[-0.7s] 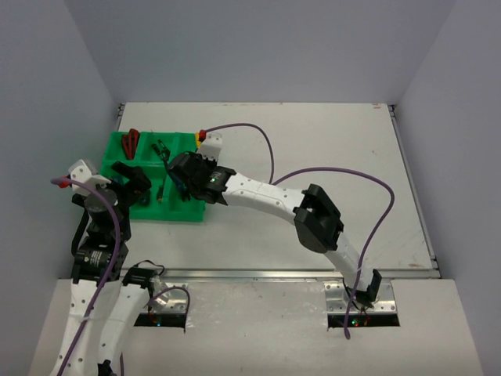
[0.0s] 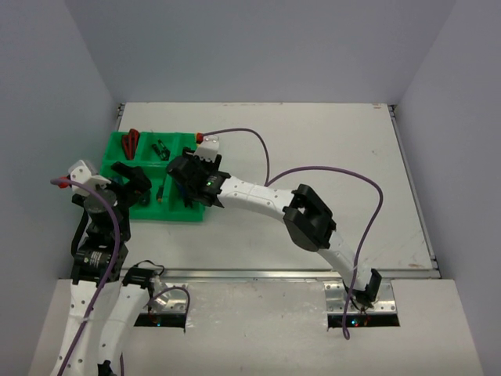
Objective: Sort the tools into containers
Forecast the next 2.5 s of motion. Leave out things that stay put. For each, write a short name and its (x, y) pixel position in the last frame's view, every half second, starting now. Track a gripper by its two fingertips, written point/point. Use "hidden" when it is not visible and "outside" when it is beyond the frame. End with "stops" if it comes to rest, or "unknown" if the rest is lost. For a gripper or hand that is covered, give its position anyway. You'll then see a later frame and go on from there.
robot's left gripper: (113, 185)/(140, 168) (124, 183)/(151, 169) (138, 173)/(168, 167) (102, 174)/(136, 164) (105, 182)/(138, 172) (113, 185)/(145, 176)
robot's right gripper: (188, 162)/(206, 166) (204, 162)/(234, 162) (330, 186)/(364, 180) (364, 199)/(401, 196) (362, 201)/(398, 198) (359, 201)/(395, 199)

